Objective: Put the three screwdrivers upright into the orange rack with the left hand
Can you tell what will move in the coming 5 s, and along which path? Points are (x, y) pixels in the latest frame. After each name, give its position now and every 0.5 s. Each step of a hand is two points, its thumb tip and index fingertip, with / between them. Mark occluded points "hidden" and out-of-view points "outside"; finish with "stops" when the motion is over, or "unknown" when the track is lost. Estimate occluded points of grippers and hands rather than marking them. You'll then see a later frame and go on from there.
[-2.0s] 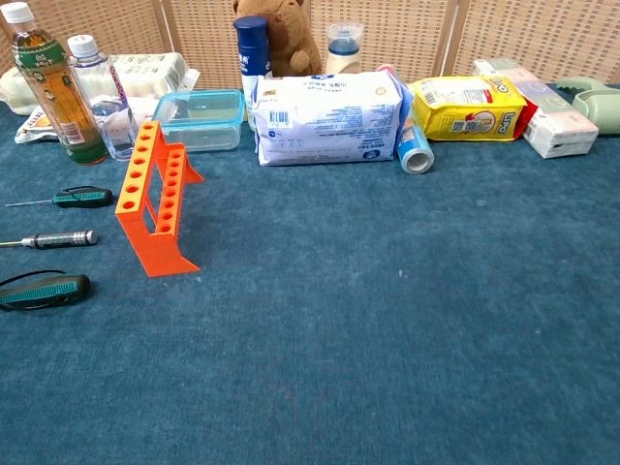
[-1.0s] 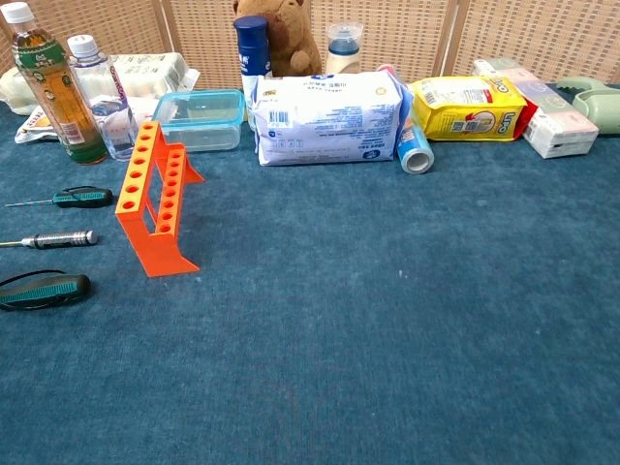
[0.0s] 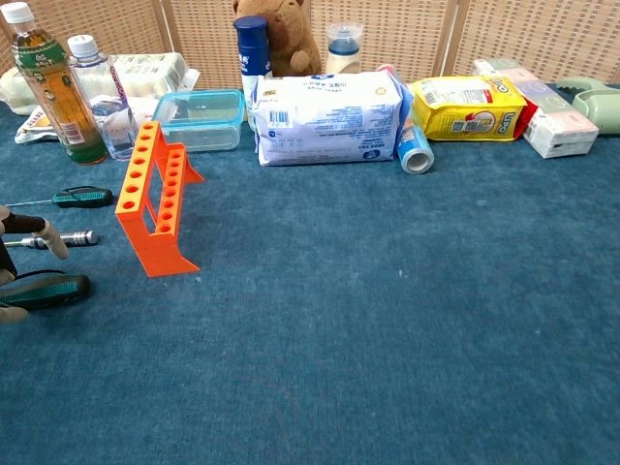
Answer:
large teal and black screwdriver: (41, 292) (41, 292) (39, 298) (37, 264) (35, 215) (31, 167) (28, 124) (32, 104) (37, 104) (40, 112) (49, 117)
five-fingered robot hand: (25, 313)/(64, 256) (36, 317)/(74, 264) (37, 317)/(66, 278) (37, 303)/(65, 263) outside outside outside outside outside (0, 108)/(14, 45) (20, 117)/(37, 58)

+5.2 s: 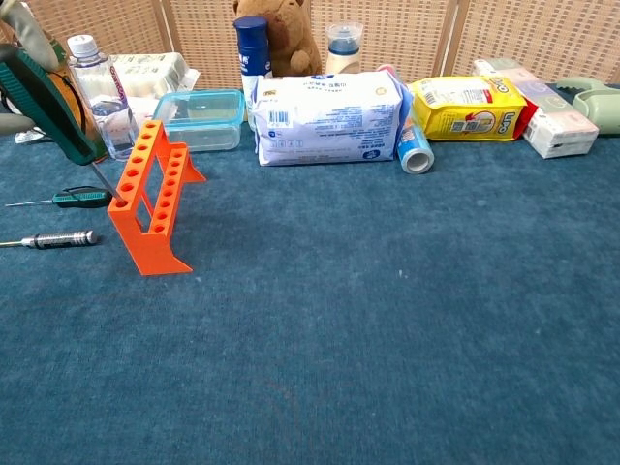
large teal and black screwdriver: (55, 117) (63, 135) (79, 148) (101, 160) (97, 162) stops
black and silver screwdriver: (52, 240) (52, 240) (52, 240) (52, 240) (52, 240) (52, 240) (52, 240) (52, 240) (52, 240) (55, 238) (51, 218)
five-fingered robot hand: (34, 122)/(52, 68) (47, 144)/(68, 93) (62, 156)/(88, 103) (68, 159)/(109, 79) (27, 109)/(53, 22) (0, 155)/(22, 107) (20, 215)/(43, 190) (52, 235)/(72, 213) (58, 245)/(74, 222) (60, 248)/(76, 229) (55, 234)/(71, 221)

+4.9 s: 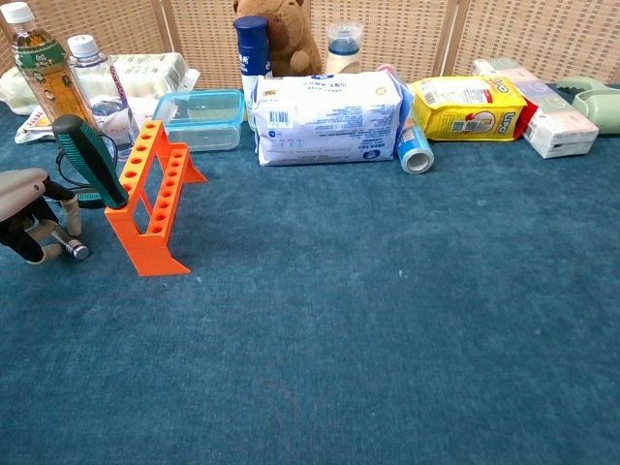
black and silver screwdriver: (58, 234) (33, 174) (17, 124) (20, 112) (23, 85) (41, 68) (56, 67) (62, 74) (57, 69) (61, 79) (76, 96)
five-fingered robot hand: (60, 249)/(76, 233) (43, 194)/(58, 185) outside outside outside (30, 60)/(14, 36) (48, 70)/(30, 46) (56, 80)/(38, 54) (51, 74)/(33, 49) (56, 86)/(38, 60) (70, 100)/(54, 75)

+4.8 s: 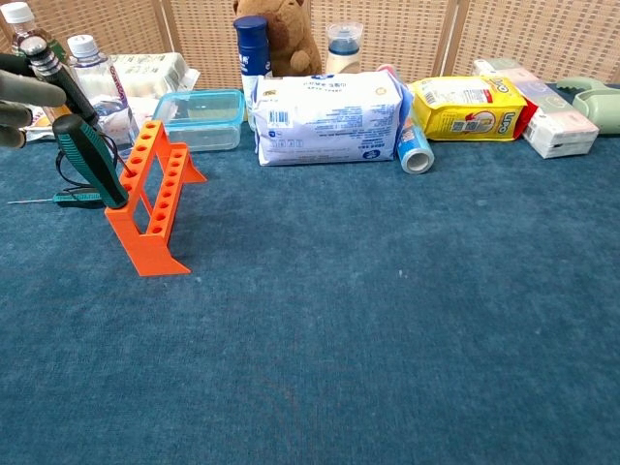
black and silver screwdriver: (71, 92) (88, 104) (100, 117) (103, 130) (129, 139) stops
five-fingered robot hand: (64, 98)/(47, 73) (81, 106)/(68, 81) (95, 118)/(85, 94) (97, 131)/(90, 106) (103, 131)/(115, 110) (108, 104)/(121, 81) (89, 75)/(108, 29) (108, 26)/(137, 22) (136, 10)/(139, 31) (196, 27)/(166, 72) (187, 50)/(167, 61)

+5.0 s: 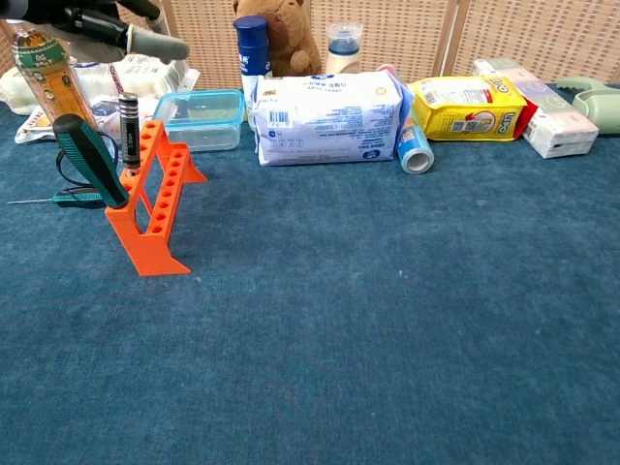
five-fingered robot hand: (187, 50)/(167, 61) (202, 56)/(177, 88) (209, 66)/(179, 97) (193, 66)/(160, 105) (176, 65)/(139, 108) (174, 50)/(137, 97) (160, 45)/(122, 92) (150, 54)/(111, 95) (158, 59)/(118, 98) (166, 57)/(125, 101) (164, 51)/(124, 96)

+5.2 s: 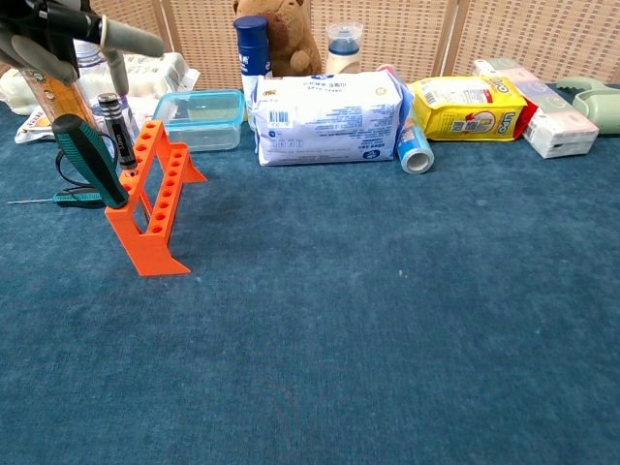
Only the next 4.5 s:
five-fingered robot hand: (162, 47)/(123, 93) (157, 56)/(115, 101) (158, 26)/(121, 76) (130, 37)/(98, 89) (129, 59)/(95, 111) (123, 29)/(93, 90) (77, 38)/(65, 68) (13, 91)/(29, 63) (0, 144)/(22, 99) (10, 176)/(40, 132)

